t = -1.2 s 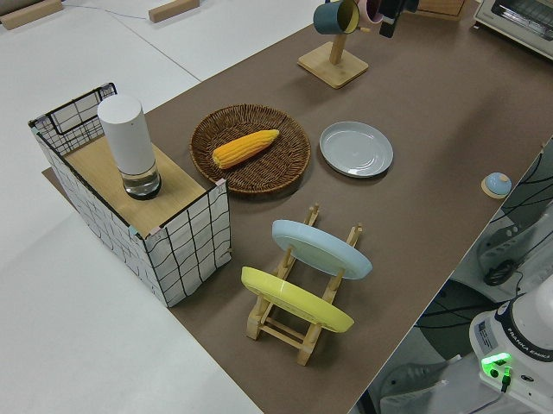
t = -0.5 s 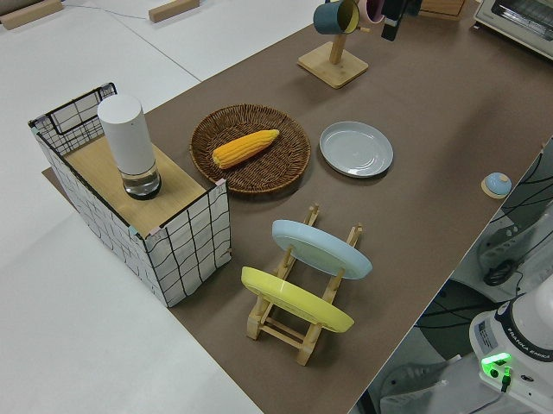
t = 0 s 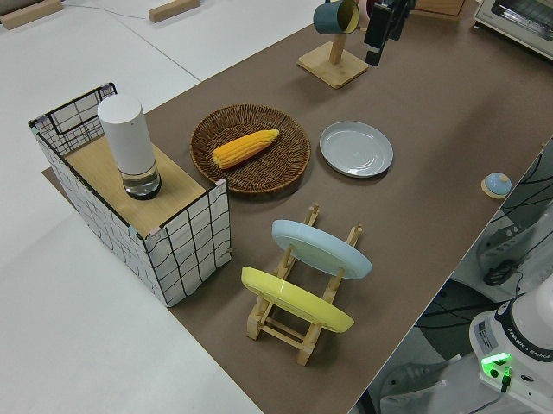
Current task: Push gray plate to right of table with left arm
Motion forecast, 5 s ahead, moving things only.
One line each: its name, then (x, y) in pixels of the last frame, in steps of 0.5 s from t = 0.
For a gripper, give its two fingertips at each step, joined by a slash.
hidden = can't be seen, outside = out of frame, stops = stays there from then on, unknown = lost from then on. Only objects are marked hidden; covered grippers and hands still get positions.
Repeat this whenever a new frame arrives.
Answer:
gray plate: (356, 149) (356, 149) (356, 149) (356, 149) (358, 149) (366, 148) (383, 138) (408, 121) (434, 104) (443, 99) (449, 96)
black robot gripper: (372, 64)/(395, 38) (356, 106)/(378, 81) (341, 148)/(362, 123) (342, 172)/(360, 147) (344, 183)/(357, 165) (351, 174)/(355, 169) (367, 162)/(371, 158) (396, 144)/(399, 140) (426, 125)/(428, 121) (433, 122)/(439, 114) (438, 121)/(448, 108)

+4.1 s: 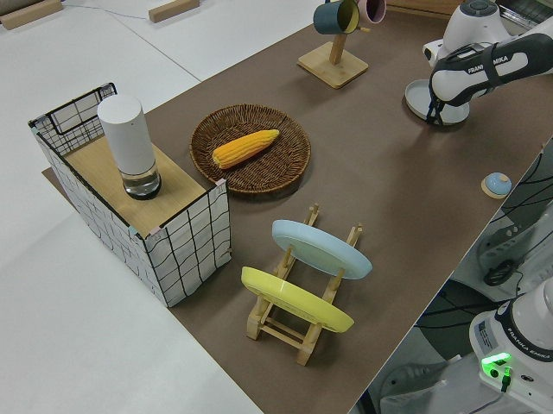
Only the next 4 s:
gray plate: (437, 102) (444, 99) (450, 96) (456, 93) stops
black robot gripper: (429, 122)/(432, 119) (434, 122)/(441, 113) (438, 121)/(449, 107) (440, 119)/(455, 101) (411, 111)/(429, 92) (382, 103)/(403, 82) (365, 90)/(388, 68) (366, 70)/(390, 47) (366, 51)/(391, 26)

